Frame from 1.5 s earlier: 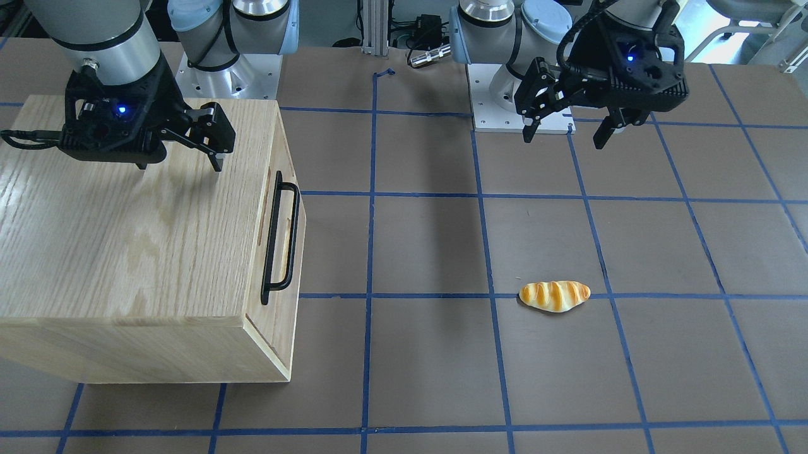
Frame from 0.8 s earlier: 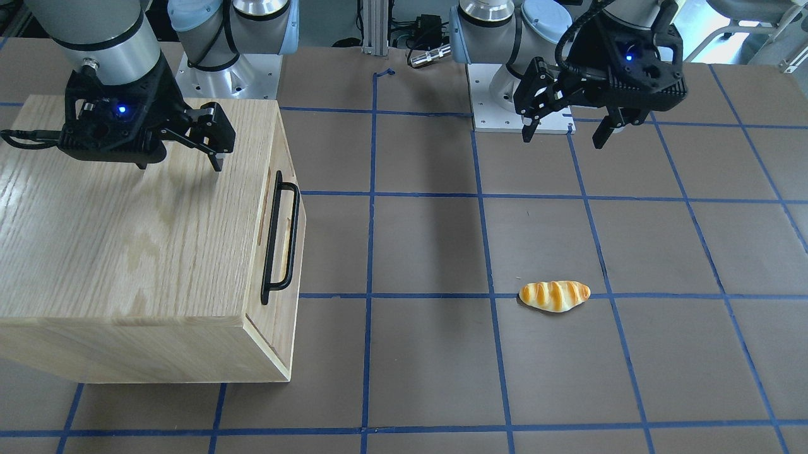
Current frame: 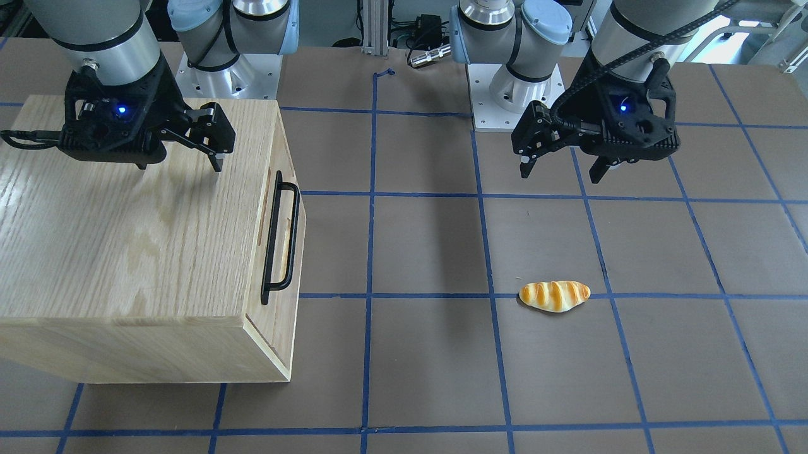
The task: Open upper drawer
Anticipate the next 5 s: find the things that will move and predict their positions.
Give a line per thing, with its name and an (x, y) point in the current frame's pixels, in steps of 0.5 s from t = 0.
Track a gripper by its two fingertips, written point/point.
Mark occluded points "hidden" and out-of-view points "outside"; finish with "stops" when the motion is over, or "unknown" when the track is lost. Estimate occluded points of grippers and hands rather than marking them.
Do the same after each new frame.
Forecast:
wooden upper drawer with black handle: (192, 232) (192, 232) (192, 232) (192, 232) (192, 232) (192, 232) (192, 232) (194, 232) (203, 232) (211, 232) (218, 232)
robot's left gripper: (589, 179)/(525, 175) (559, 200)/(498, 197) (450, 235)/(392, 234) (366, 237)/(307, 233) (338, 227)/(280, 221) (335, 239)/(278, 233) (334, 243)/(278, 238) (340, 247)/(284, 243) (352, 251)/(297, 248) (369, 251)/(312, 249) (385, 250)/(328, 246)

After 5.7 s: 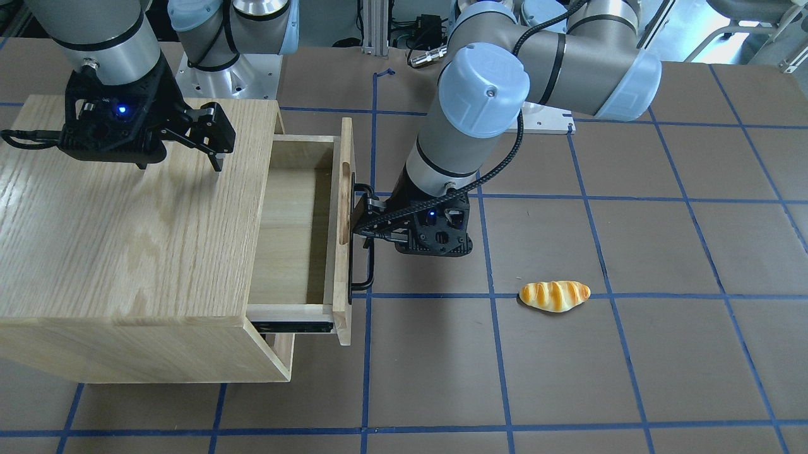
wooden upper drawer with black handle: (260, 232) (279, 232) (298, 232) (315, 232) (328, 232) (340, 232) stops
robot's left gripper: (428, 250)/(372, 247) (455, 250)/(400, 248) (470, 253)/(415, 252) (495, 254)/(440, 253) (516, 243)/(460, 241) (584, 212)/(523, 207) (622, 184)/(556, 181) (604, 165)/(538, 161) (594, 160)/(532, 158) stops

